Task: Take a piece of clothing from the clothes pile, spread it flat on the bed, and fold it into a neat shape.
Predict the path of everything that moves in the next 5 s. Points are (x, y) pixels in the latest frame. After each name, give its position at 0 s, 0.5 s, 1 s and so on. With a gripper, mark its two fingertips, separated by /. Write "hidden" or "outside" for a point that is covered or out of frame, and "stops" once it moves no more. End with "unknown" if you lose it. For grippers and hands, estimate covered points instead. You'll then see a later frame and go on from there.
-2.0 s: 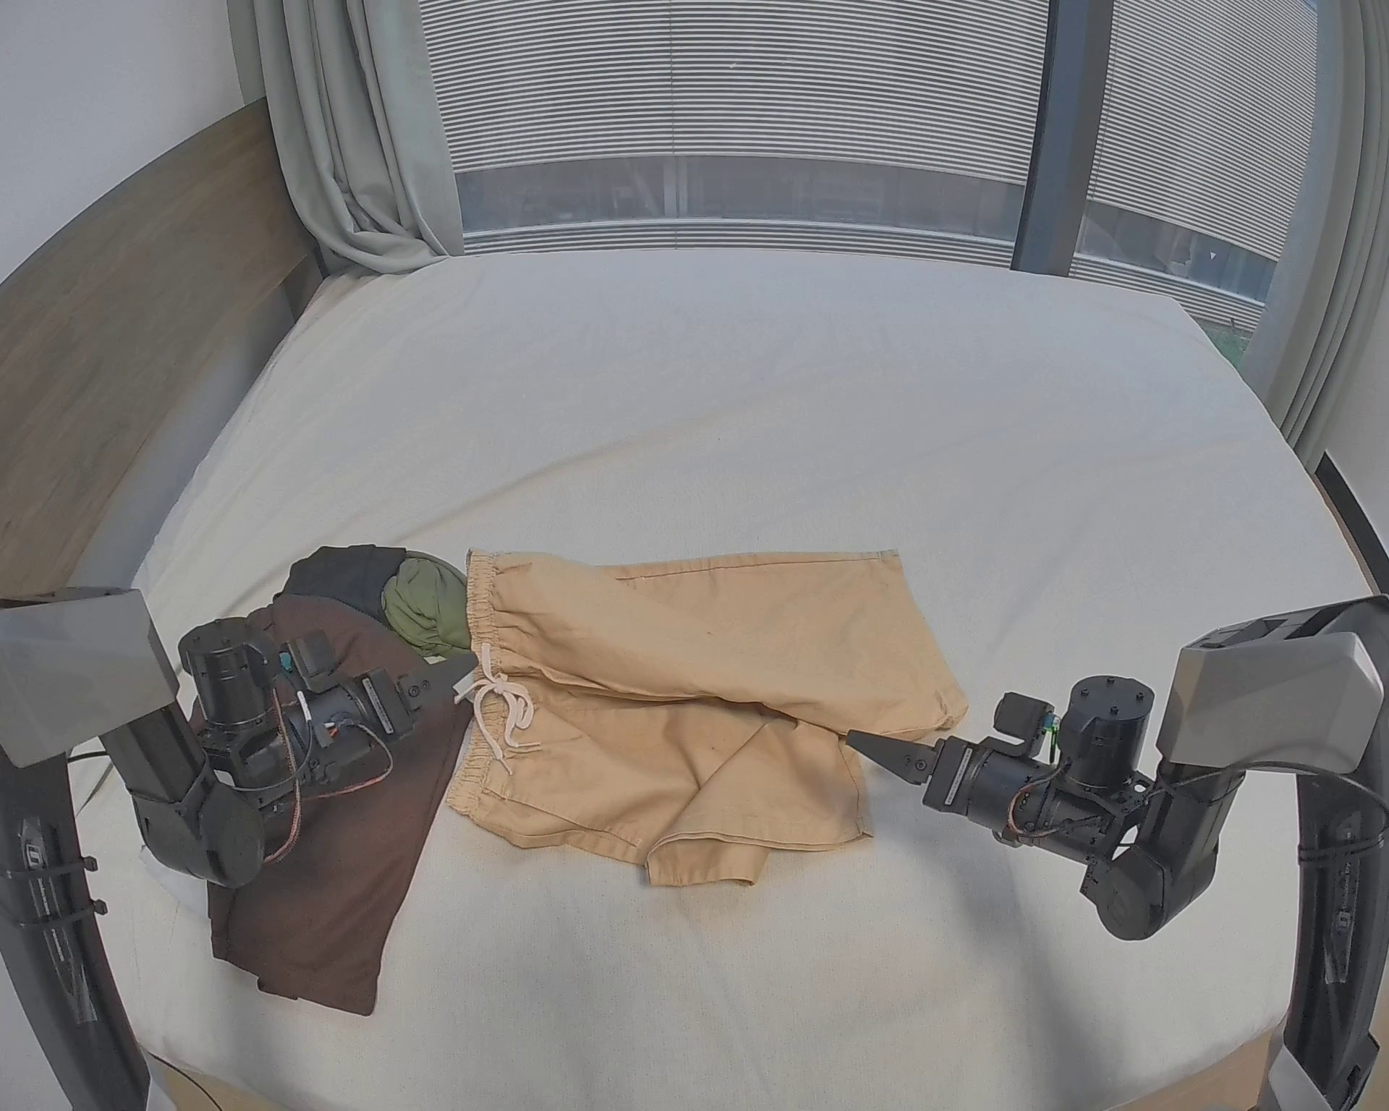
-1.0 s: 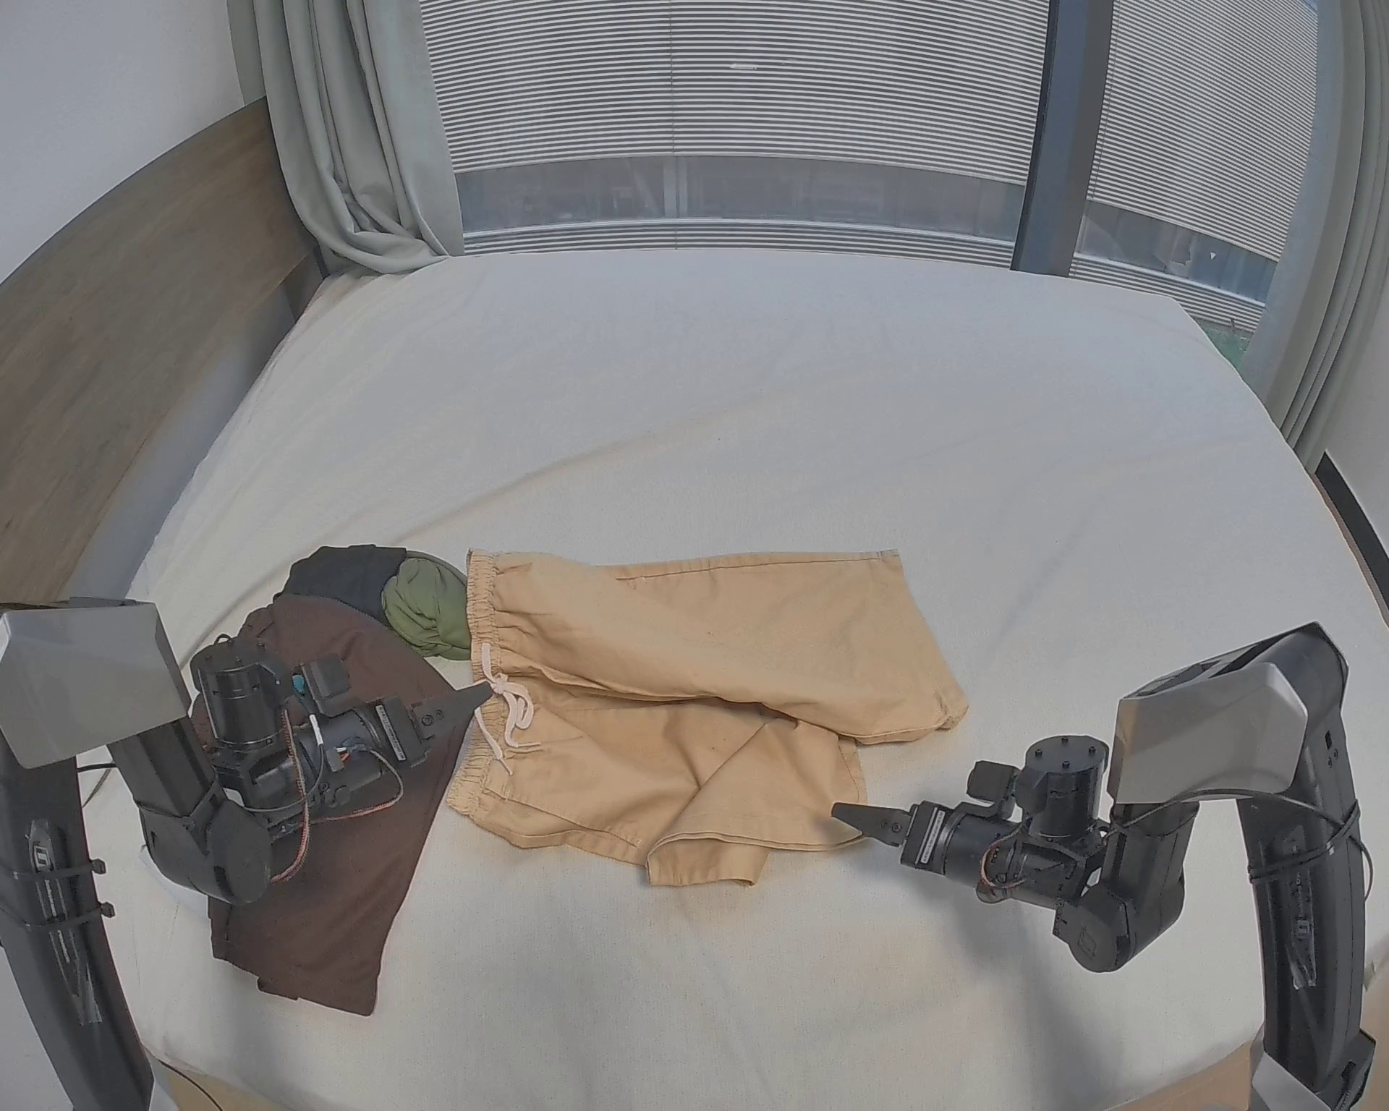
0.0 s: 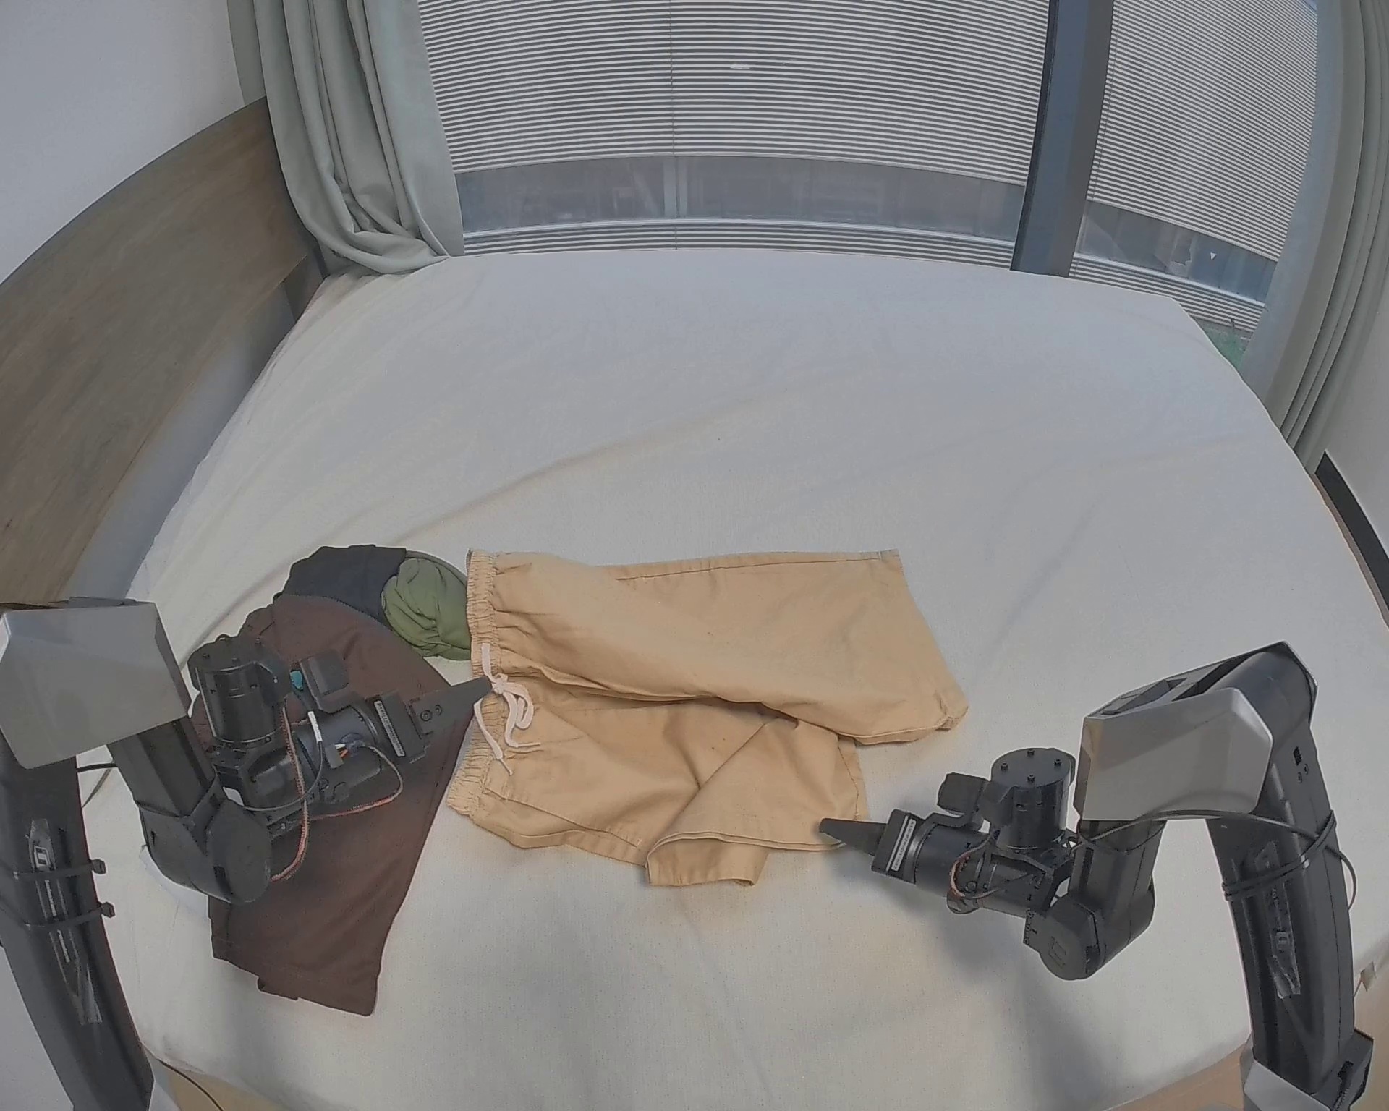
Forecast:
robot's left gripper: (427, 698)/(485, 682) (430, 697)/(489, 682) (432, 699)/(491, 685) (441, 707)/(500, 693) (443, 710)/(503, 696) (445, 712)/(504, 699) (446, 713)/(505, 700) stops
robot's right gripper: (824, 818)/(856, 830) (853, 816)/(856, 817) (927, 780)/(929, 782) (955, 737)/(957, 738) (956, 721)/(962, 725) (915, 765)/(972, 784) (859, 825)/(922, 849) (827, 860)/(893, 886) (815, 879)/(881, 906) (810, 851)/(870, 892) (822, 847)/(876, 895)

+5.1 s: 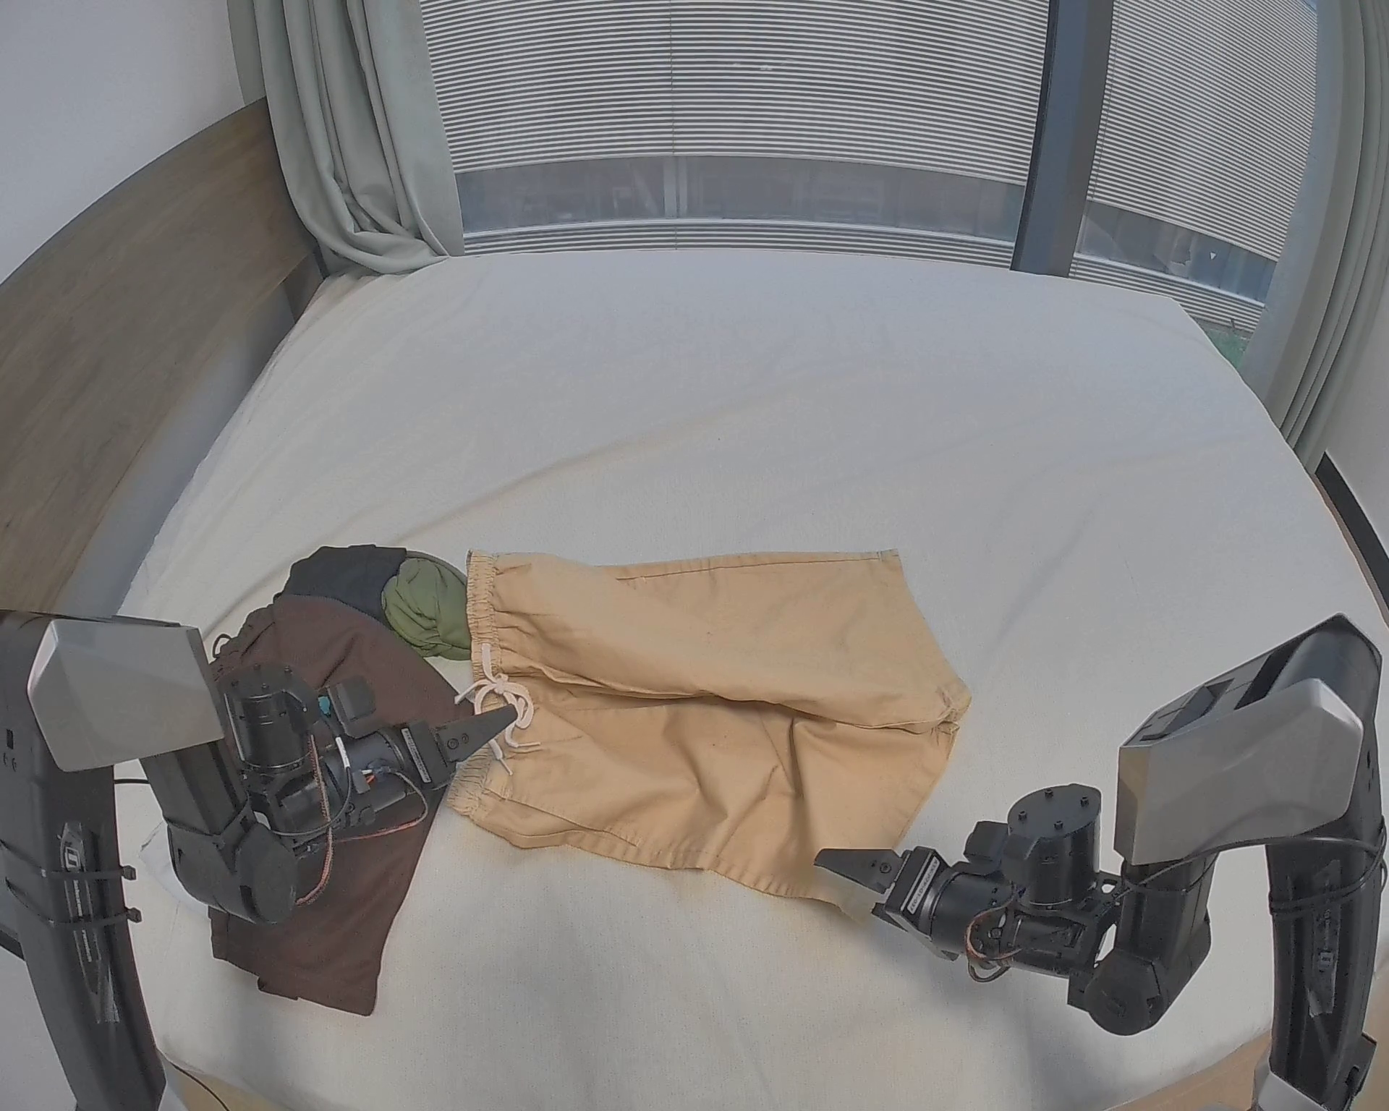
tan drawstring shorts: (710, 716) (710, 716) (708, 714) (708, 714) (708, 715) (709, 715) (710, 718) (712, 728) (715, 743) (718, 759) (718, 767)
robot's left gripper: (452, 722)/(511, 710) (452, 723)/(512, 711) (452, 722)/(511, 710) (450, 739)/(509, 726) (456, 769)/(515, 755) (453, 787)/(511, 771) (478, 788)/(481, 786) (454, 792)/(458, 791) (448, 829)/(452, 828) (447, 867)/(451, 867) (440, 850)/(444, 850)
robot's right gripper: (823, 852)/(878, 900) (828, 852)/(877, 896) (853, 873)/(856, 876) (863, 869)/(866, 871) (875, 865)/(877, 867) (875, 864)/(878, 866) (884, 879)/(887, 881) (925, 899)/(928, 900) (960, 917)/(963, 918) (970, 934)/(974, 935) (981, 942)/(984, 942)

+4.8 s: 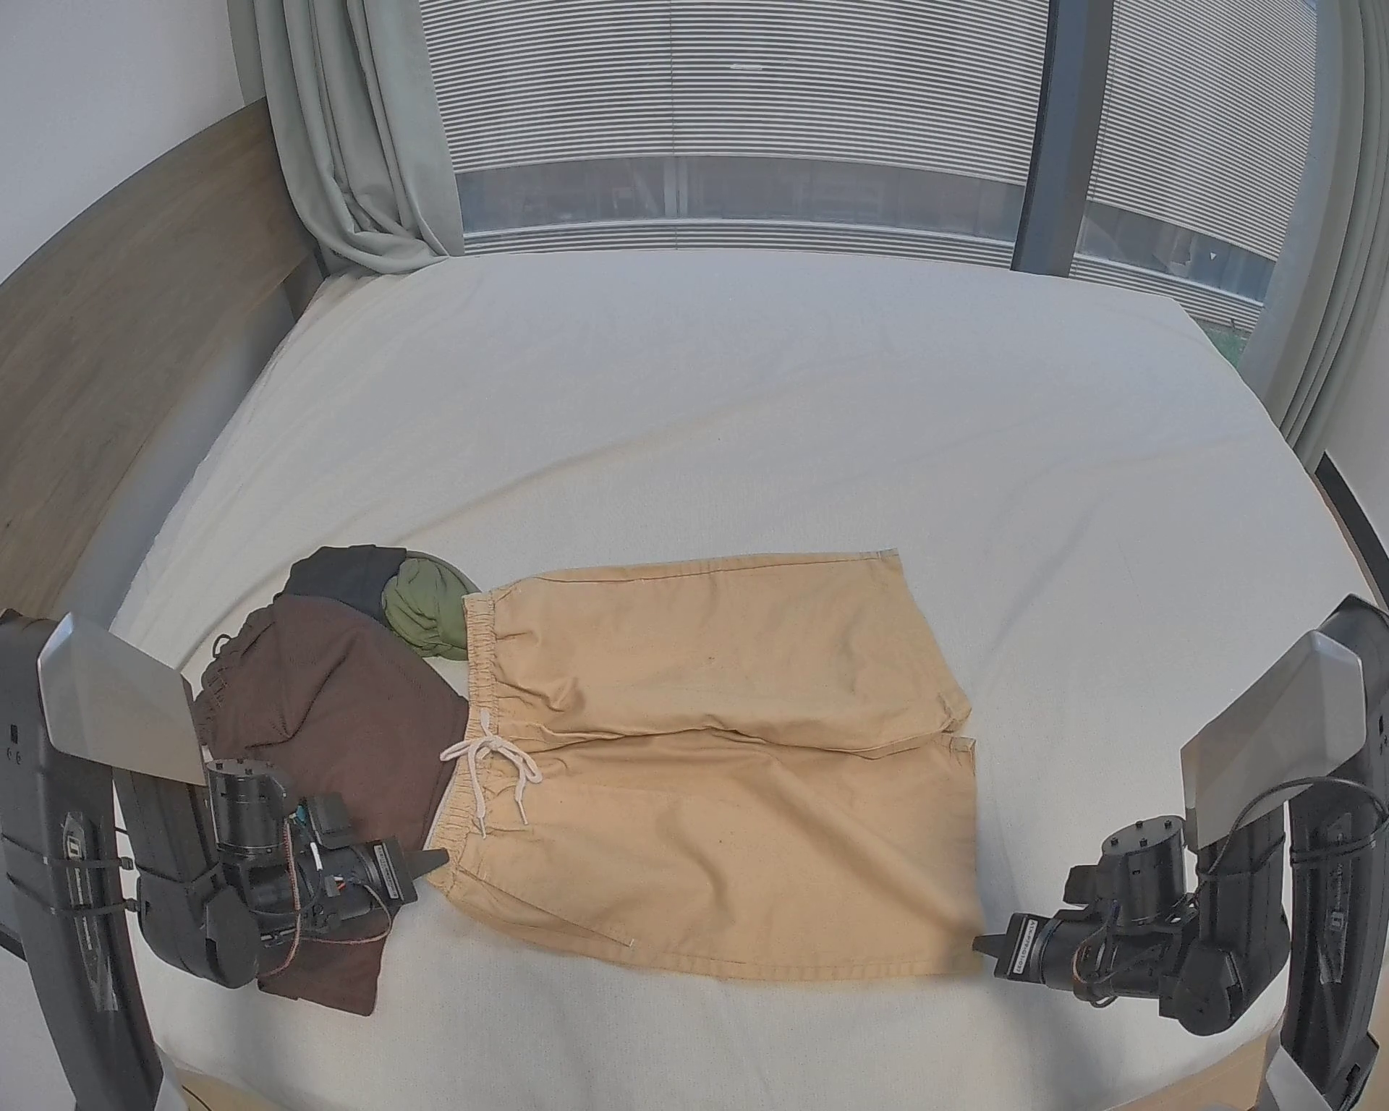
robot's left gripper: (440, 854)/(444, 853) (445, 866)/(449, 865) (430, 865)/(466, 858) (418, 864)/(481, 856) (429, 880)/(490, 871) (456, 878)/(461, 877) (456, 874)/(461, 873) (457, 874)/(462, 873) (452, 893)/(457, 892) (445, 902)/(450, 901) (444, 815)/(448, 813)
robot's right gripper: (979, 937)/(982, 938) (982, 947)/(986, 947) (949, 931)/(1021, 943) (949, 929)/(1021, 941) (948, 929)/(1021, 942) (930, 942)/(1004, 951) (906, 952)/(980, 960) (951, 962)/(955, 963) (967, 964)/(972, 965) (964, 954)/(968, 955) (970, 850)/(974, 851)

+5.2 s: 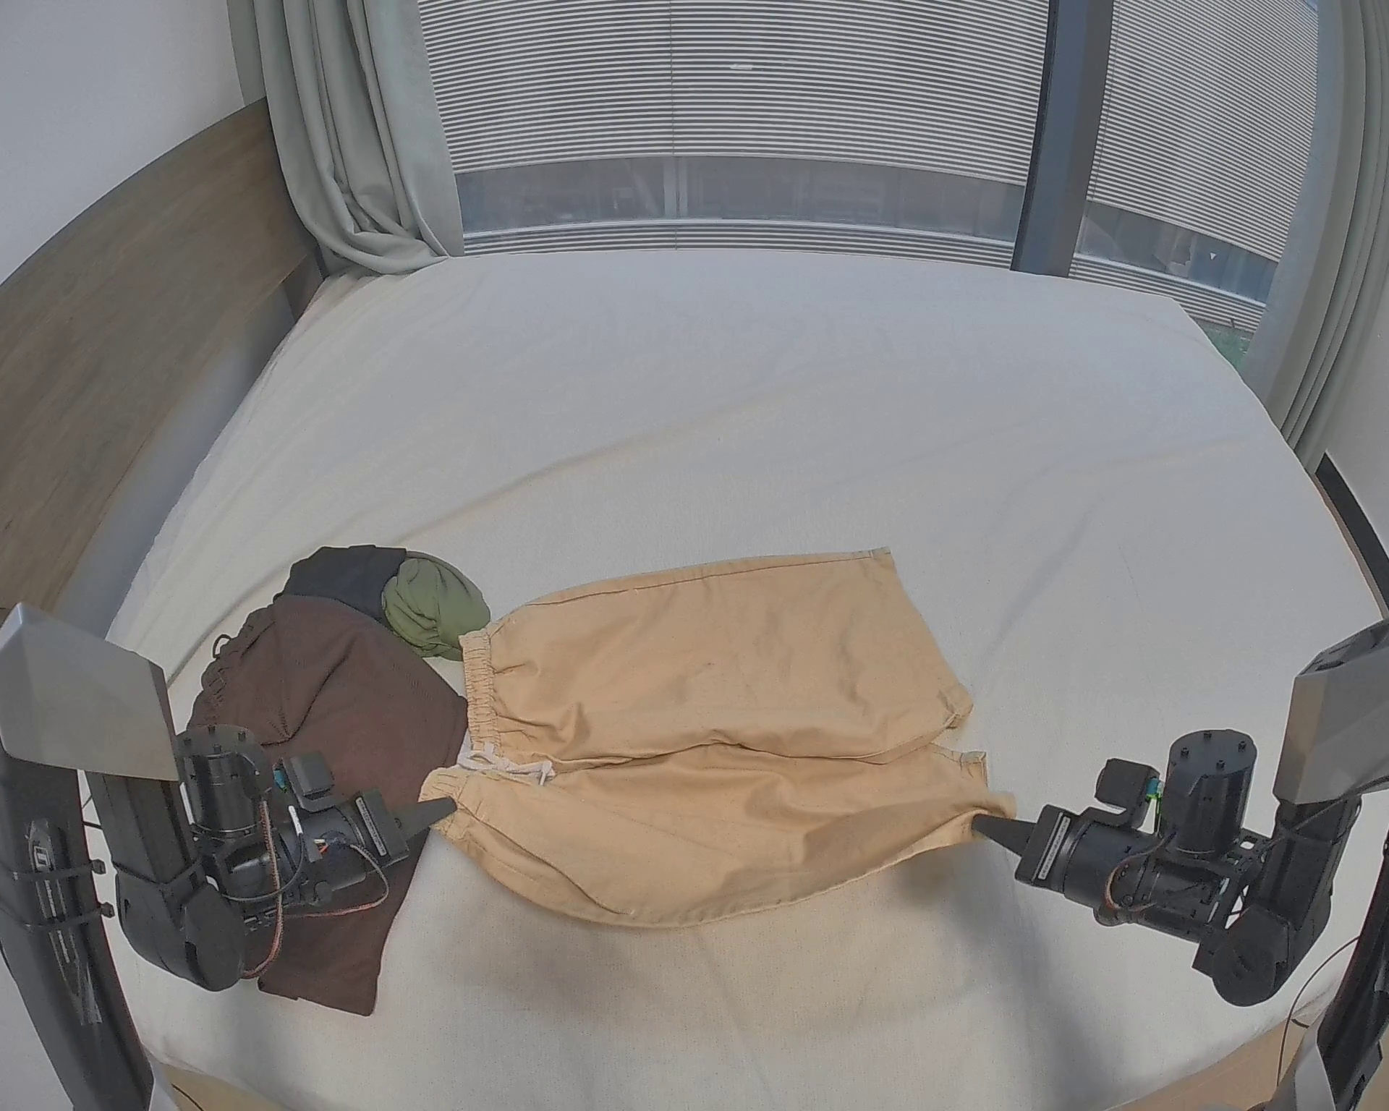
tan drawstring shorts: (714, 742) (716, 723) (718, 709) (721, 688) (722, 679) (724, 672) stops
robot's left gripper: (447, 805)/(450, 803) (446, 784)/(450, 782) (442, 758)/(445, 754) (437, 732)/(440, 728) (441, 726)/(444, 721) (430, 694)/(432, 688) (423, 676)/(425, 671) (418, 666)/(421, 661) (421, 655)/(423, 649) (434, 641)/(436, 636) (446, 627)/(448, 622)
robot's right gripper: (979, 817)/(983, 819) (991, 786)/(994, 788) (988, 756)/(992, 758) (995, 685)/(998, 687) (991, 654)/(995, 657) (995, 614)/(999, 617) (998, 580)/(1002, 583) (1013, 553)/(1017, 556) (986, 540)/(990, 543) (960, 529)/(963, 532) (946, 527)/(950, 530)

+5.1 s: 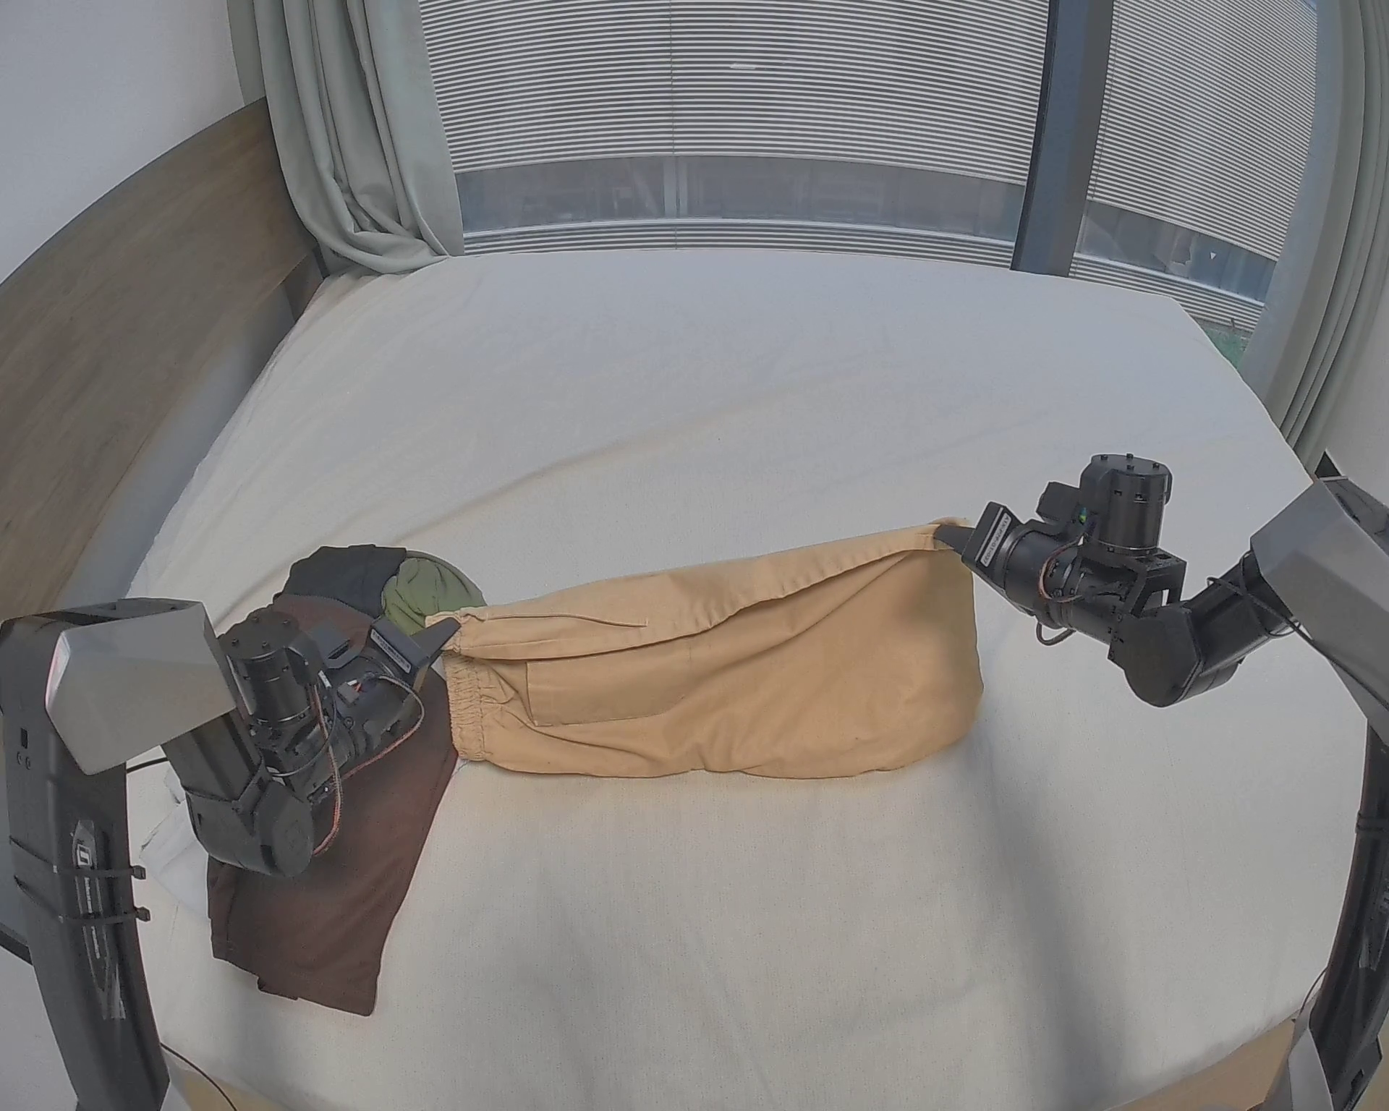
robot's left gripper: (449, 627)/(451, 622) (456, 627)/(458, 622) (449, 643)/(468, 600) (439, 646)/(465, 584) (429, 639)/(456, 575) (414, 648)/(470, 618) (407, 654)/(471, 638) stops
robot's right gripper: (943, 529)/(946, 532) (928, 532)/(931, 534) (908, 516)/(936, 538) (896, 527)/(952, 570) (894, 589)/(940, 624) (915, 650)/(951, 682) (897, 700)/(939, 725) (882, 727)/(930, 753) (870, 745)/(919, 771) (842, 740)/(893, 768) (812, 727)/(862, 759)

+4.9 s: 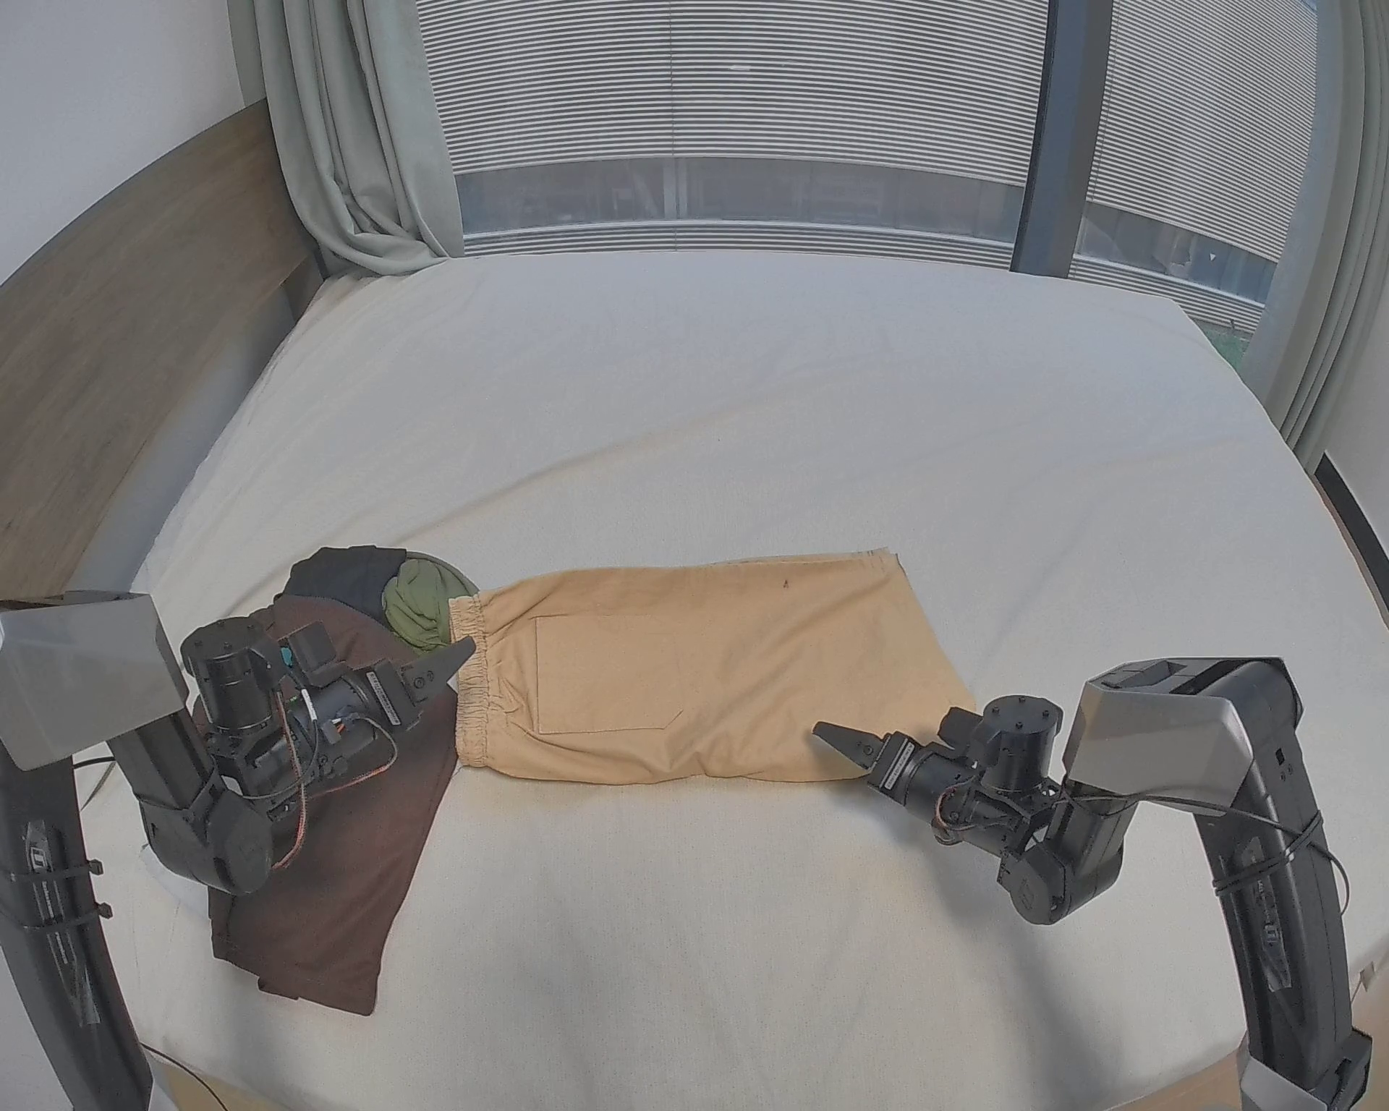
tan drawstring shorts: (718, 673) (718, 673) (720, 676) (725, 683) (755, 729) (784, 772) stops
robot's left gripper: (405, 660)/(469, 643) (410, 662)/(474, 646) (411, 664)/(475, 648) (408, 664)/(472, 647) (409, 667)/(472, 649) (416, 674)/(478, 655) (431, 678)/(492, 660) (456, 698)/(513, 682) (482, 732)/(536, 710) (503, 778)/(557, 755) (532, 794)/(586, 773)
robot's right gripper: (821, 730)/(870, 761) (808, 711)/(856, 746) (831, 726)/(843, 734) (848, 742)/(852, 745) (888, 800)/(892, 801) (927, 848)/(931, 849) (908, 844)/(964, 858) (881, 892)/(952, 899) (859, 907)/(931, 903) (867, 845)/(932, 847) (874, 836)/(938, 840)

